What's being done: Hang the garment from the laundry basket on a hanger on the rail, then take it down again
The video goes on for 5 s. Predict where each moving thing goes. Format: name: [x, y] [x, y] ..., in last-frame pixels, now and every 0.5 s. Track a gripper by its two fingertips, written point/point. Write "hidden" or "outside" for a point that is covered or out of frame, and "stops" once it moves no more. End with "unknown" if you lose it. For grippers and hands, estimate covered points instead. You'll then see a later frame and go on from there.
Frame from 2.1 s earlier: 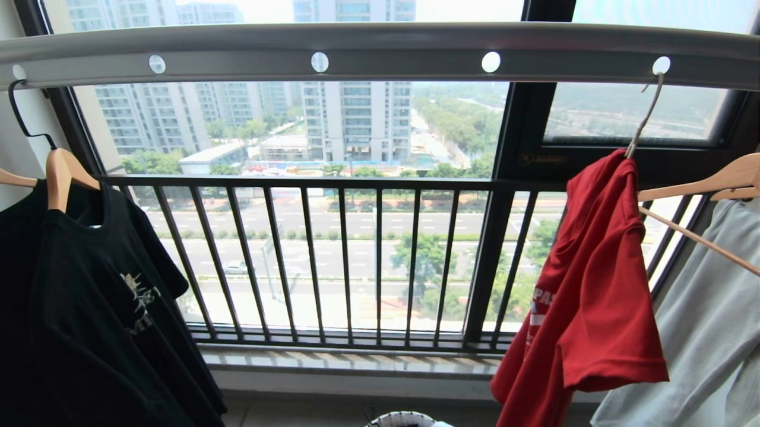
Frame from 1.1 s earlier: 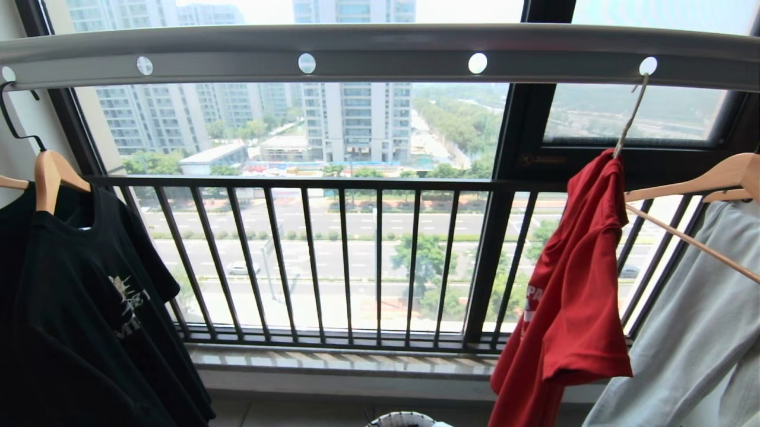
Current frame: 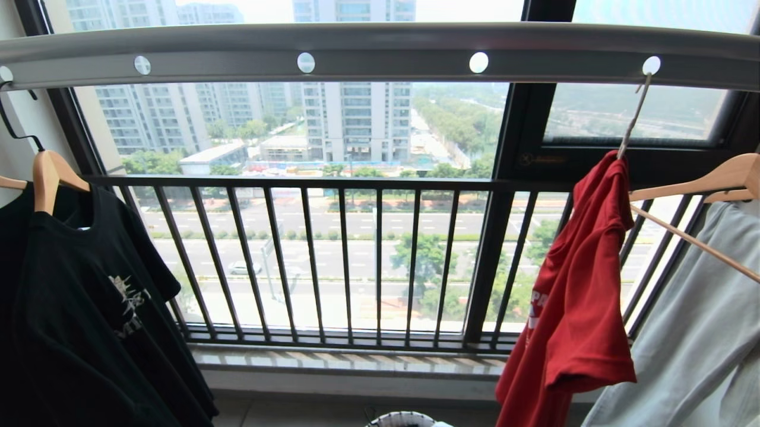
red T-shirt: [574, 302] [575, 301] [576, 302] [574, 302] [565, 301] [570, 302] [582, 302] [594, 301] [606, 299] stops
robot's right gripper: outside [707, 388]/[724, 366] [662, 421]/[694, 369] [608, 380]/[649, 326] [609, 350]/[619, 338] [628, 343]/[629, 342] [660, 364]/[661, 363] [692, 355]/[693, 354] [722, 372]/[724, 372] [737, 424]/[739, 423] outside

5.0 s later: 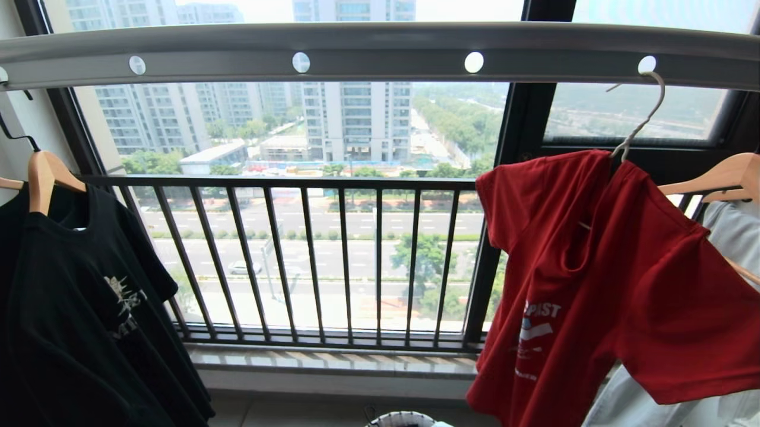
red T-shirt: [609, 295] [606, 292] [605, 290] [601, 288] stops
robot's right gripper: outside [748, 409]/[750, 408] [744, 337]/outside [735, 283]/outside [727, 248]/outside [698, 164]/outside [617, 130]/[690, 124] [600, 134]/[675, 129] [609, 141]/[686, 137] [612, 136]/[689, 132] [622, 136]/[678, 134]

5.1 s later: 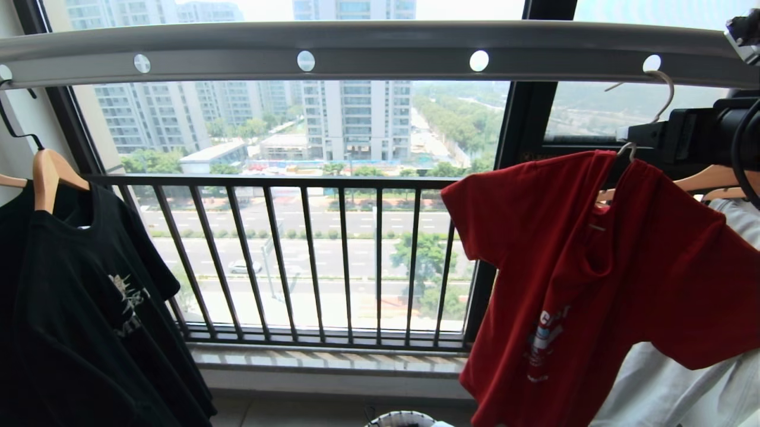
red T-shirt: [597, 289] [610, 292] [623, 294] [629, 293] [634, 292] [638, 289] [646, 283] [652, 299] [634, 324] [594, 336] [545, 339]
metal wire hanger: [615, 173] [622, 174] [630, 174] [640, 170] [652, 166] [664, 160] [680, 149] [697, 170] [656, 226] [589, 254] [522, 258]
robot's right gripper: [625, 137]/[674, 135] [638, 132]/[640, 132] [641, 130]/[644, 130] [655, 123]/[658, 123] [668, 120]/[671, 119] [682, 110]/[684, 110] [705, 95]/[708, 95] [730, 110]/[733, 110] [685, 179]/[688, 179] [599, 211]/[601, 211] [521, 221]/[523, 220]

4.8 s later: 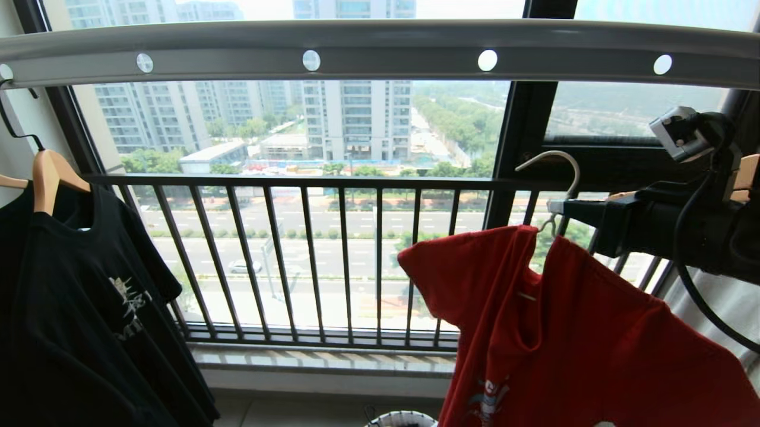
red T-shirt: [570, 336] [507, 343] [487, 347] [470, 349] [456, 351] [449, 352] [445, 350] [444, 348] [445, 345] [447, 340] [449, 339]
metal wire hanger: [549, 253] [483, 266] [463, 272] [446, 277] [432, 279] [423, 280] [419, 276] [418, 271] [419, 266] [420, 260] [421, 258]
robot's left gripper: outside [107, 334]/[109, 335] [310, 283]/[312, 284] [389, 305]/[390, 307] [380, 297]/[406, 312] [357, 269]/[399, 293] [359, 276]/[407, 307] [354, 265]/[403, 296] [351, 251]/[401, 280] [348, 247]/[399, 277] [347, 245]/[394, 272]
robot's right gripper: [554, 208]/[556, 208] [486, 225]/[488, 224] [460, 245]/[461, 245] [449, 242]/[450, 242] [434, 241]/[436, 241] [424, 244]/[425, 243] [419, 239]/[421, 238] [419, 236]/[420, 236] [420, 230]/[422, 230] [423, 224]/[425, 224] [424, 224]/[425, 224]

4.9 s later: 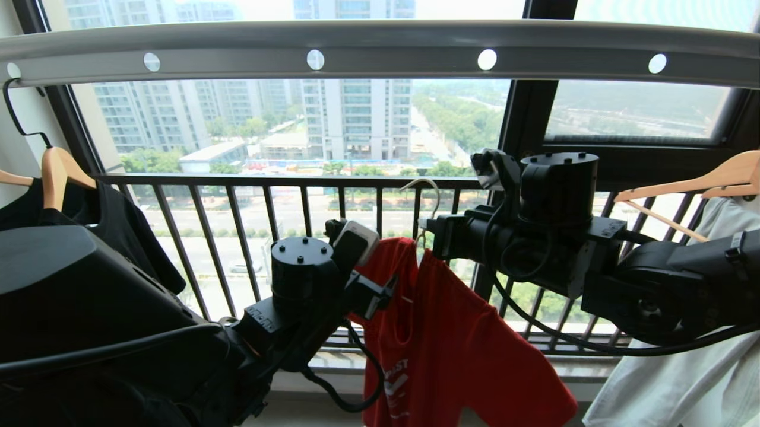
robot's left gripper: [345, 244]/[396, 273] [361, 251]/[381, 263] [391, 276]/[393, 277] [368, 262]/[403, 280] [362, 263]/[412, 286] [350, 263]/[405, 287] [349, 262]/[406, 285] [336, 256]/[392, 278] [330, 245]/[386, 265] [328, 245]/[384, 265] [341, 249]/[369, 258]

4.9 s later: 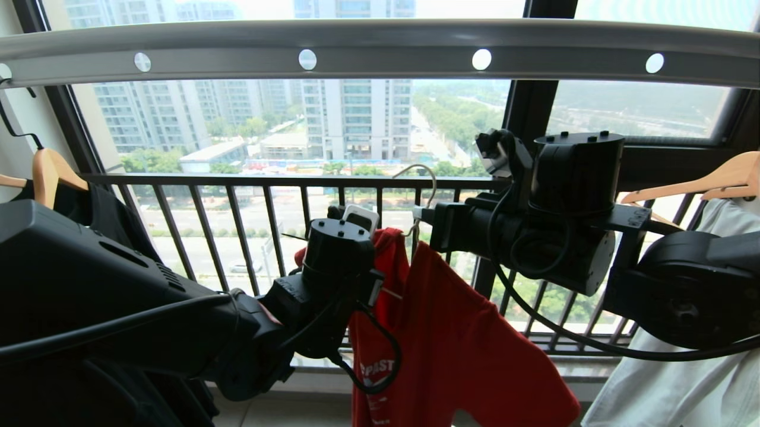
red T-shirt: [439, 334] [437, 333] [426, 330] [417, 326] [414, 323] [409, 320] [402, 316] [394, 313] [391, 314] [388, 312] [384, 309]
metal wire hanger: [414, 249] [417, 248] [415, 246] [413, 241] [414, 237] [413, 234] [409, 233] [406, 234] [403, 235] stops
robot's left gripper: [338, 248]/[373, 261] [354, 252]/[356, 253] [328, 228]/[330, 229] [310, 226]/[312, 227] [314, 225]/[316, 225] [317, 219]/[319, 219] [312, 214]/[313, 214] [307, 209]/[308, 208] [304, 207]/[305, 206] [302, 206]/[304, 206] [301, 200]/[302, 199]
robot's right gripper: [418, 214]/[420, 214] [422, 212]/[424, 212] [426, 213]/[427, 213] [427, 213]/[429, 213] [431, 208]/[433, 208] [433, 206]/[435, 206] [434, 205]/[436, 205] [431, 211]/[433, 211] stops

